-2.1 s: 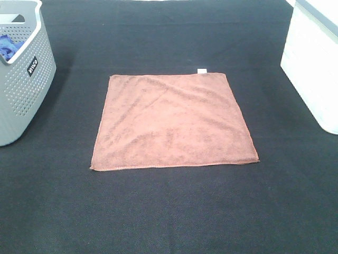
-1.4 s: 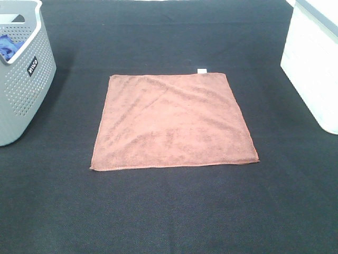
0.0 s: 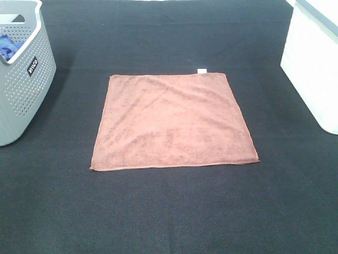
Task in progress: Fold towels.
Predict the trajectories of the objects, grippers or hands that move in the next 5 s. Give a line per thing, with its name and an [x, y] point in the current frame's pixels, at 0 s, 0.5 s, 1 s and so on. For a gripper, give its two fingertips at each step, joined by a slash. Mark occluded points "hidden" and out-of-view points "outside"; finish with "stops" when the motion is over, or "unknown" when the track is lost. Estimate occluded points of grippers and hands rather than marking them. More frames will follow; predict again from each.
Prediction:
left gripper: outside outside outside outside outside [23, 123]/[18, 135] [65, 138]/[42, 152] [90, 143]/[63, 156] [108, 144]/[84, 155] [134, 139]/[110, 150] [126, 151]/[120, 152]
right gripper: outside outside outside outside outside [304, 124]/[337, 127] [274, 132]/[319, 141] [254, 136]/[297, 146] [238, 140]/[275, 148] [221, 134]/[251, 144] [229, 146]/[235, 147]

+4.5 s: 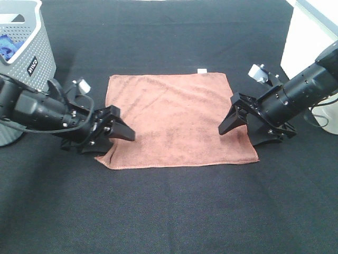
salmon orange towel: [174, 122] [175, 122] [171, 124] [166, 126] [161, 127] [161, 119] [161, 111] [161, 110] [161, 111] stops
left gripper: [134, 139]/[109, 150] [126, 150]/[119, 152] [114, 149]/[108, 151] [102, 148]/[96, 150] [92, 144]/[87, 146] [99, 121]/[94, 123] [106, 98]/[101, 100] [110, 96]/[100, 99] [113, 102]/[95, 106] [116, 108]/[91, 113] [113, 113]/[108, 113]
right gripper: [220, 133]/[252, 144] [229, 145]/[236, 147] [231, 143]/[236, 144] [232, 139]/[238, 141] [232, 134]/[238, 136] [225, 115]/[231, 117] [217, 96]/[223, 98] [216, 92]/[228, 96] [218, 94]/[236, 100] [219, 96]/[244, 105] [219, 96]/[245, 105]

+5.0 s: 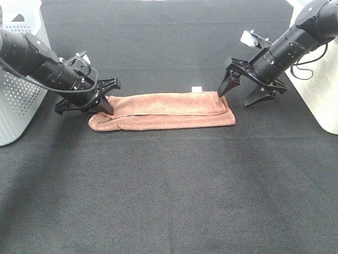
salmon orange towel: [163, 112] [141, 101] [136, 99] [156, 105] [166, 108] [167, 107] stops
left gripper: [113, 113]/[108, 113] [91, 77]/[86, 78] [103, 62]/[99, 64] [159, 77]/[152, 80] [178, 67]/[166, 74] [167, 36]/[146, 50] [160, 19]/[133, 35] [158, 23]/[131, 37] [151, 23]/[124, 34] outside outside
right gripper: [219, 96]/[245, 105] [219, 96]/[245, 105] [219, 96]/[245, 105] [218, 95]/[244, 106] [202, 91]/[226, 103] [173, 82]/[195, 98] [162, 78]/[183, 95] [182, 83]/[205, 98] [201, 76]/[227, 88] outside outside

